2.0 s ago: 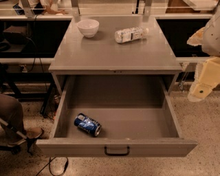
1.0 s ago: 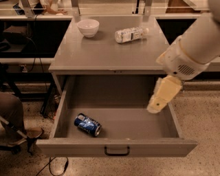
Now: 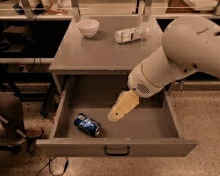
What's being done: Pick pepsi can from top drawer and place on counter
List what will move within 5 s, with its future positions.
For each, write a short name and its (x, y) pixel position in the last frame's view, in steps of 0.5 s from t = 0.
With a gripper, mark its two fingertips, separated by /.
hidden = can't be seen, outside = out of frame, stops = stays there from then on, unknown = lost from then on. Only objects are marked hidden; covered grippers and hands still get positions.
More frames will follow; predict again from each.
robot gripper: (111, 119)/(130, 79) (99, 119)/(119, 83) (90, 120)/(110, 88) (82, 121)/(102, 92) (74, 123)/(95, 96) (74, 124)/(94, 99) (75, 126)/(93, 102) (77, 127)/(93, 105) (77, 130)/(93, 111) (79, 132)/(92, 116) (81, 131)/(92, 117)

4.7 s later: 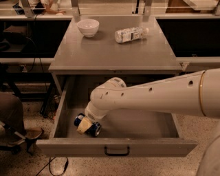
blue pepsi can: (88, 125) (89, 123) (89, 121) (93, 107) (107, 93) (115, 83) (124, 72) (129, 61) (122, 50) (115, 47) (112, 47)
robot gripper: (79, 132)/(91, 118) (82, 130)/(92, 117) (85, 128)/(92, 116) (88, 113)/(96, 101) (102, 99)/(110, 87) (110, 89)/(118, 77) (119, 79)/(127, 66) (124, 68)/(132, 54) (118, 57)/(125, 44) (112, 54)/(117, 40) (111, 54)/(115, 39)

